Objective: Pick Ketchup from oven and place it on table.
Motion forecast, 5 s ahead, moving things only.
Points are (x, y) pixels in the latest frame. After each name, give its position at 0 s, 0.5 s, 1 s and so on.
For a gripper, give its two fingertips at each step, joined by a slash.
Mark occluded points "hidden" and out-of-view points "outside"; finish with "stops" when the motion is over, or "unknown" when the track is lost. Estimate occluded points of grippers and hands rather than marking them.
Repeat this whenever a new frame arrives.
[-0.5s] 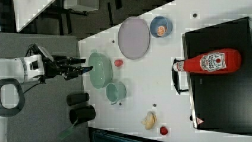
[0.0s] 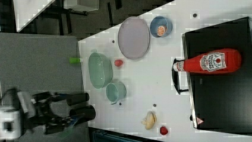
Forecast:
red ketchup bottle: (210, 62) (210, 62) (210, 62) (211, 62) (214, 64) (211, 66) (206, 68) (194, 68) (126, 60) (93, 60) (123, 73)
black robot gripper: (72, 96)/(84, 115) (111, 83)/(121, 106) (150, 71)/(158, 96) (186, 59)/(192, 87) (200, 58)/(205, 80) (202, 58)/(206, 79) (198, 60)/(202, 80) (187, 58)/(190, 78) (123, 54)/(129, 69) (92, 57)/(101, 68) (121, 71)/(129, 80)

